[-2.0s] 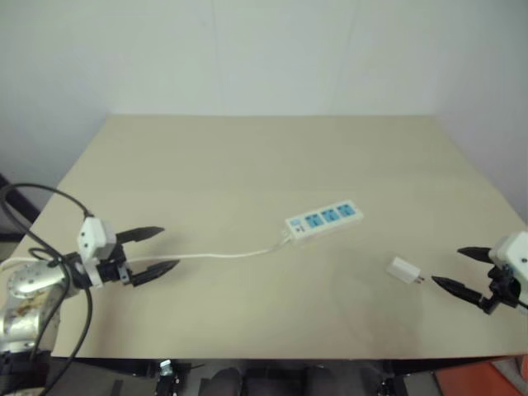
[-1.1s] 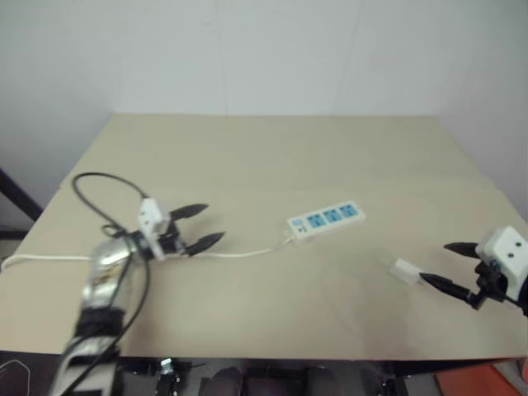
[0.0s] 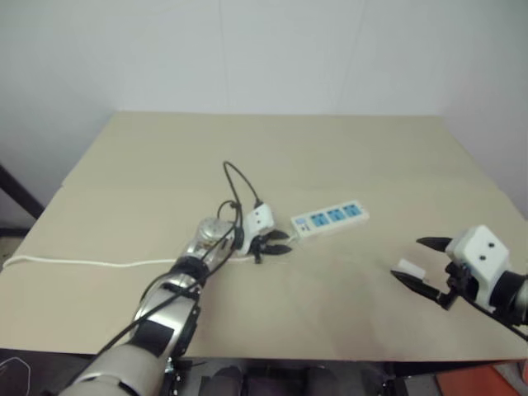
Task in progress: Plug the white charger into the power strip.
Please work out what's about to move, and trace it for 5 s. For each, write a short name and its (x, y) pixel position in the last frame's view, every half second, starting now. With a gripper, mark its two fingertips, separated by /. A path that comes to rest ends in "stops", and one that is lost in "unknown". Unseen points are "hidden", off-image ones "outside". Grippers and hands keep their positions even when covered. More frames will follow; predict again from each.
white power strip with blue sockets: (330, 219) (315, 234) (277, 239) (271, 239) (271, 239) (271, 239) (271, 238) (276, 252) (284, 259) stops
left gripper: (290, 237)/(293, 249) (267, 247)/(270, 251) (227, 249)/(234, 264) (221, 241)/(232, 269) (230, 239)/(241, 267) (239, 236)/(250, 264) (243, 233)/(254, 259) (248, 243)/(257, 269) (252, 247)/(261, 275) (254, 250)/(262, 278) (254, 251)/(261, 279)
right gripper: (390, 271)/(416, 240) (381, 273)/(406, 242) (376, 277)/(398, 247) (375, 273)/(398, 244) (376, 272)/(400, 244) (377, 271)/(402, 243) (375, 266)/(400, 240) (390, 263)/(408, 232) (397, 265)/(408, 236) (382, 276)/(402, 253) (386, 275)/(403, 256)

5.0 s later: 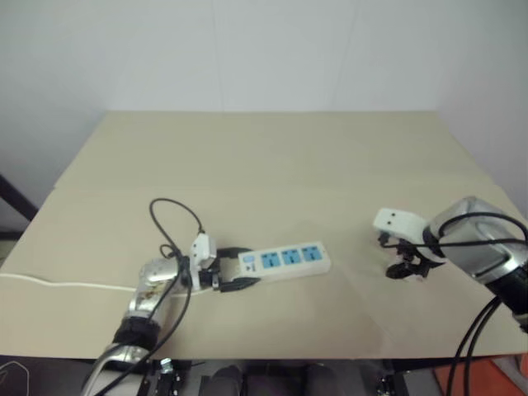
white power strip with blue sockets: (285, 261) (285, 261) (302, 272) stops
white charger: (407, 271) (407, 271) (340, 194) (307, 220) (294, 237) (291, 250) (290, 252) (290, 254) stops
left gripper: (254, 251)/(261, 279) (254, 251)/(261, 279) (271, 254)/(275, 285) stops
right gripper: (386, 275)/(403, 256) (385, 272)/(395, 261) (325, 195)/(334, 181) (295, 217)/(302, 205) (284, 234)/(289, 222) (282, 249)/(286, 236) (282, 251)/(286, 238) (282, 254)/(285, 241) (282, 256)/(285, 242) stops

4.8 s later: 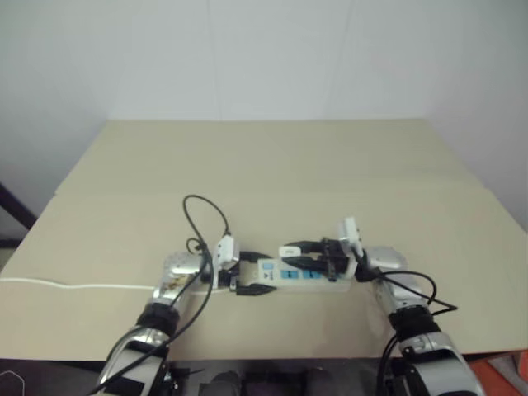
right gripper: (281, 258)/(285, 245) (280, 259)/(283, 246) (279, 260)/(282, 246) (282, 264)/(288, 246) (284, 272)/(288, 244) (289, 273)/(293, 242) (291, 266)/(295, 244) (291, 259)/(295, 246) (290, 260)/(293, 246) stops

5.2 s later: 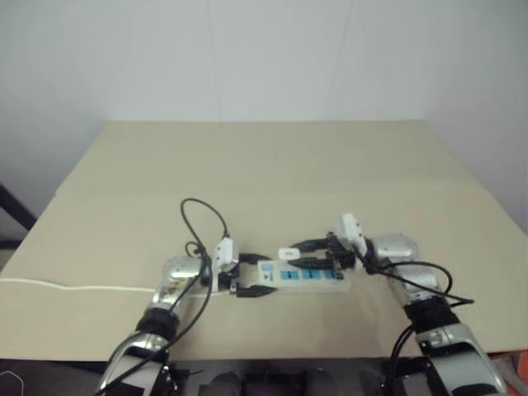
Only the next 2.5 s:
left gripper: (272, 259)/(277, 289) (271, 259)/(276, 289) (271, 259)/(276, 289) (273, 260)/(279, 290) (277, 262)/(280, 296) (218, 254)/(219, 290)
right gripper: (286, 262)/(290, 247) (285, 263)/(289, 248) (285, 262)/(288, 247) (287, 273)/(290, 240) (290, 273)/(293, 241) (349, 280)/(356, 247)

